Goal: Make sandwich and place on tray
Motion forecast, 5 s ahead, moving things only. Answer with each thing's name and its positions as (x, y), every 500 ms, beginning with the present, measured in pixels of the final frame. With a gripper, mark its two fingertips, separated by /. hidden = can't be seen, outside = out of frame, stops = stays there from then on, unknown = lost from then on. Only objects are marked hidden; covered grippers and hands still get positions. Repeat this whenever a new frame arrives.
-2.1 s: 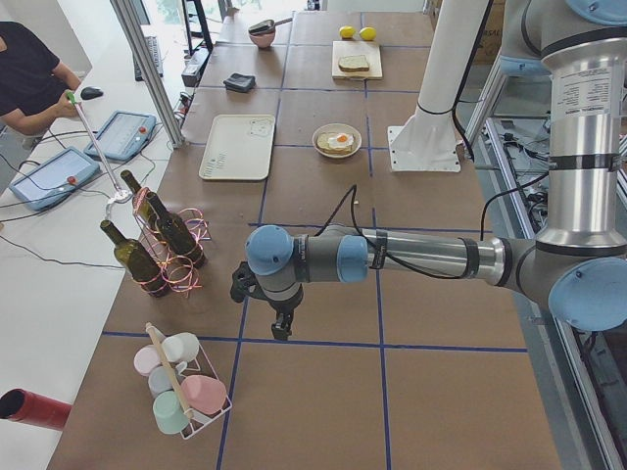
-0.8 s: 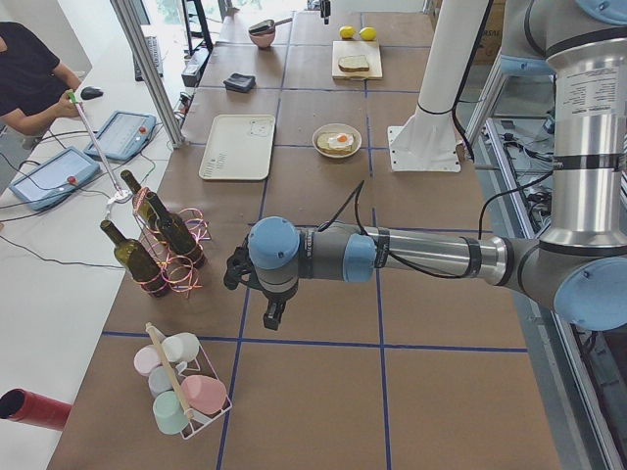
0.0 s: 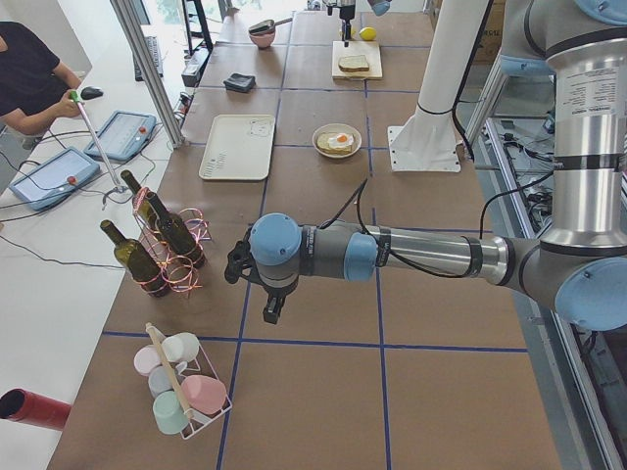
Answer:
plain bread slice: (354, 64) (354, 64) (354, 64) (354, 64) (354, 63) (354, 63) (353, 65) (344, 71) (339, 88) (341, 114) (342, 134)
robot's right gripper: (350, 51)/(348, 45) (353, 59)/(351, 54) (355, 62)/(354, 58) (356, 63)/(355, 60) (356, 62)/(356, 62) (356, 61)/(356, 61) (358, 61)/(358, 61) (348, 66)/(348, 66) (340, 88)/(340, 88) (343, 119)/(343, 119) (344, 130)/(344, 130)

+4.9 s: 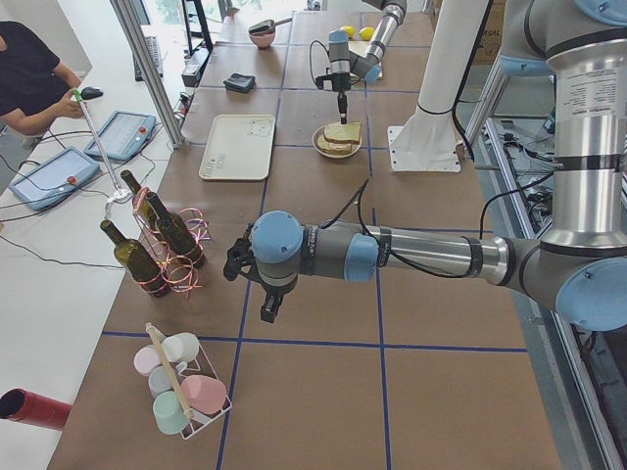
robot's left gripper: (273, 313)/(286, 278) (273, 312)/(286, 278) (273, 312)/(286, 278) (273, 309)/(285, 275) (282, 267)/(291, 236) (303, 214)/(305, 191) (327, 178)/(326, 163) (336, 168)/(335, 156) (344, 164)/(343, 155) (345, 160)/(344, 154) (343, 158)/(343, 154)
robot's right gripper: (345, 128)/(345, 129) (341, 130)/(341, 130) (340, 132)/(340, 132) (340, 132)/(341, 132) (326, 114)/(329, 116) (302, 77)/(308, 79) (298, 66)/(303, 68) stops

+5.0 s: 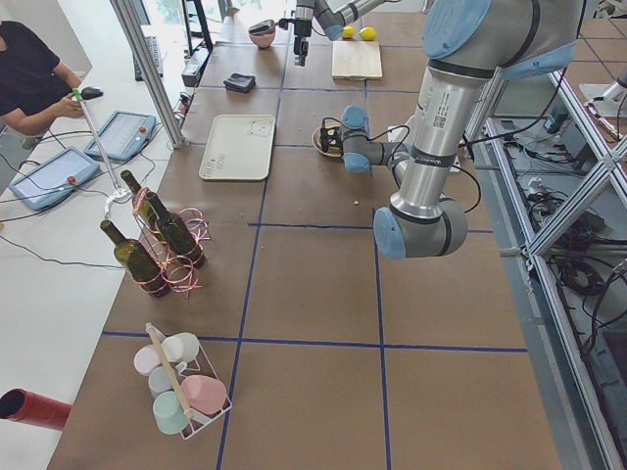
plain bread slice: (338, 136) (337, 131) (333, 126) (293, 126) (261, 128) (243, 131) (235, 134) (238, 136) stops
round plate with egg toast: (337, 141) (336, 136) (332, 131) (293, 131) (262, 133) (244, 136) (236, 139) (239, 141) stops
robot's left gripper: (343, 158)/(343, 155) (343, 160)/(343, 158) (339, 151)/(338, 150) (313, 141)/(312, 140) (271, 147)/(270, 146) (252, 151)/(251, 150) (255, 150)/(254, 149) (261, 152)/(256, 146) (272, 159)/(267, 152) (290, 182)/(288, 173) (275, 246)/(280, 231)
robot's right gripper: (300, 69)/(306, 70) (301, 69)/(306, 70) (301, 69)/(306, 70) (302, 68)/(307, 69) (304, 67)/(309, 68) (305, 67)/(310, 67) (306, 67)/(310, 67) (306, 66)/(311, 67) (305, 65)/(310, 66) (301, 54)/(305, 54) (298, 36)/(297, 32)

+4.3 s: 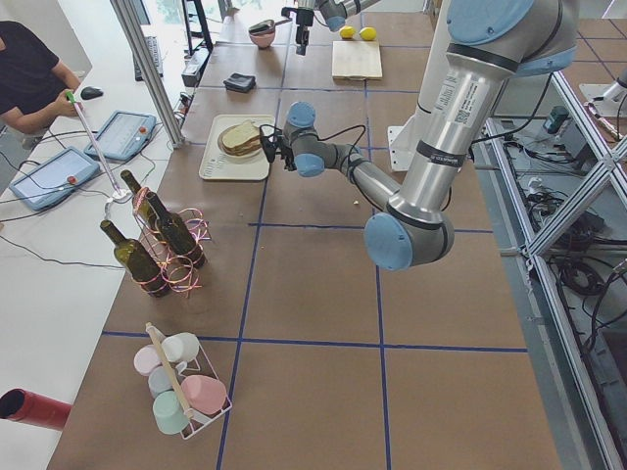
robot's left gripper: (286, 169)/(283, 160) (281, 220)/(283, 207) (262, 293)/(271, 277) (270, 332)/(279, 310) (285, 344)/(297, 308) (288, 339)/(300, 303) (283, 330)/(296, 295) (285, 335)/(297, 300) (286, 341)/(298, 306) stops
robot's right gripper: (302, 58)/(306, 59) (299, 45)/(300, 42) (301, 19)/(299, 13) (314, 1)/outside (321, 2)/outside (324, 2)/outside (323, 3)/outside (325, 6)/outside stops

